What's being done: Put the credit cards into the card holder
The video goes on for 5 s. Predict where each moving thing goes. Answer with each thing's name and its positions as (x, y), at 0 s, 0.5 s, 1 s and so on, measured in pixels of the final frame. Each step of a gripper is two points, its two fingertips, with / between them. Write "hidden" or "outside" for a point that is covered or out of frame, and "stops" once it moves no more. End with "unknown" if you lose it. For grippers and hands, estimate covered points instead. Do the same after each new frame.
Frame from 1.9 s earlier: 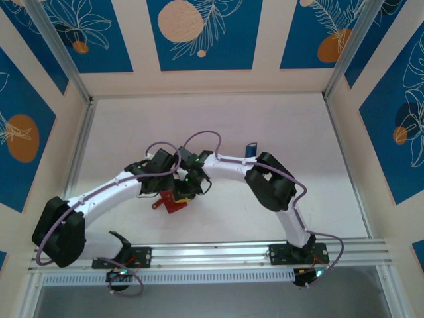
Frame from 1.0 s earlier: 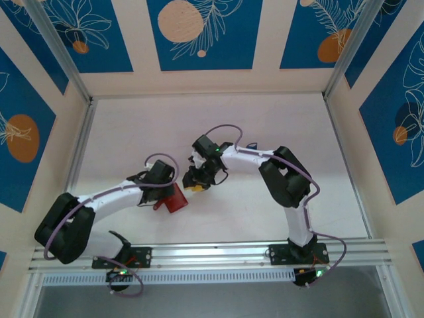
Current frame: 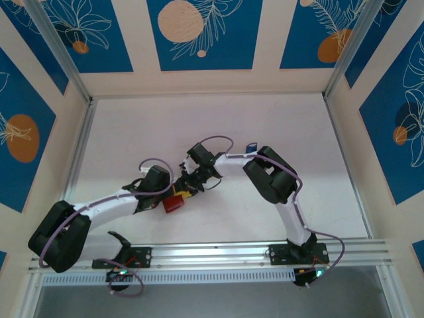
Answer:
red leather card holder: (171, 199) (188, 197) (205, 194) (218, 193) (217, 193) stops
robot's left gripper: (165, 190)/(165, 190) (158, 197)/(161, 196) (155, 197)/(159, 196) (149, 194)/(153, 193) (188, 176)/(189, 176) (216, 178)/(216, 178) (215, 182)/(215, 182) (215, 183)/(215, 183) (215, 184)/(215, 184) (215, 184)/(215, 184) (210, 184)/(210, 184)
robot's right gripper: (174, 195)/(177, 196) (192, 184)/(192, 184) (235, 179)/(235, 179) (204, 198)/(212, 194) (227, 179)/(234, 178) (228, 182)/(234, 182) (229, 182)/(232, 182) (230, 183)/(231, 183) (221, 188)/(221, 188) (221, 189)/(221, 189) (217, 189)/(217, 189)

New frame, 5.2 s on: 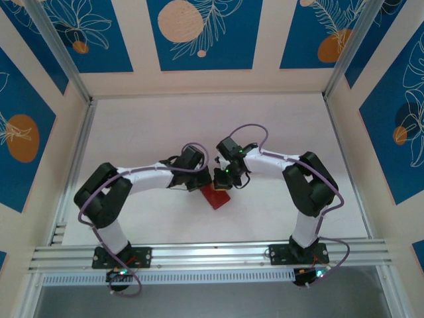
robot's left gripper: (210, 182)/(210, 182) (207, 184)/(207, 184) (208, 186)/(208, 186) (208, 187)/(208, 187) (208, 187)/(208, 187) (208, 187)/(208, 187) (205, 167)/(213, 165) (134, 151)/(161, 150) (109, 159)/(133, 154) (115, 154)/(139, 151) (123, 151)/(146, 151)
robot's right gripper: (217, 189)/(217, 189) (220, 191)/(220, 191) (223, 192)/(223, 192) (222, 194)/(222, 194) (222, 196)/(222, 196) (222, 197)/(222, 197) (219, 172)/(231, 172) (259, 142)/(284, 148) (274, 143)/(297, 147) (273, 150)/(295, 152) (272, 147)/(294, 148)

